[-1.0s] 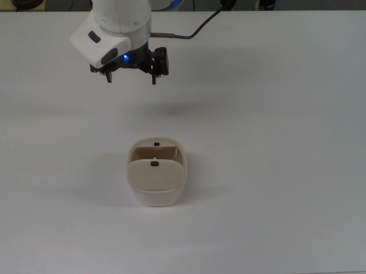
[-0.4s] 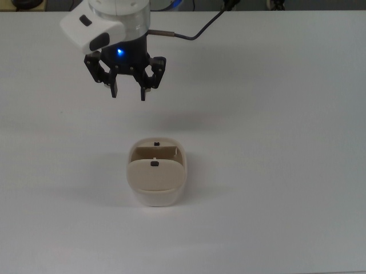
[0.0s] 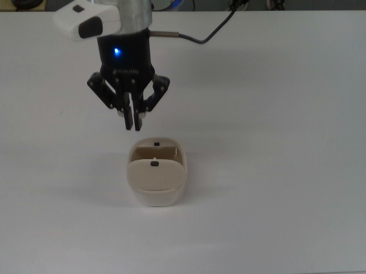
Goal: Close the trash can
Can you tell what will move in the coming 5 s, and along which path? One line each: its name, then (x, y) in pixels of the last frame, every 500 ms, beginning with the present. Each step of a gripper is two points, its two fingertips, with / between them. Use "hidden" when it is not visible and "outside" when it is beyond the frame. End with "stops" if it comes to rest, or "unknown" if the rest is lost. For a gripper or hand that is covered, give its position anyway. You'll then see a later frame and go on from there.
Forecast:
beige trash can lid: (156, 175) (156, 175) (156, 170) (156, 166) stops
gripper: (129, 127)/(138, 128) (152, 171)/(152, 171) (156, 166)/(157, 166) (156, 153)/(156, 153) (154, 149)/(155, 149) (149, 149)/(150, 149) (139, 126)/(144, 126) (127, 96)/(156, 97) (120, 92)/(161, 94) (122, 96)/(163, 97) (122, 96)/(162, 97)

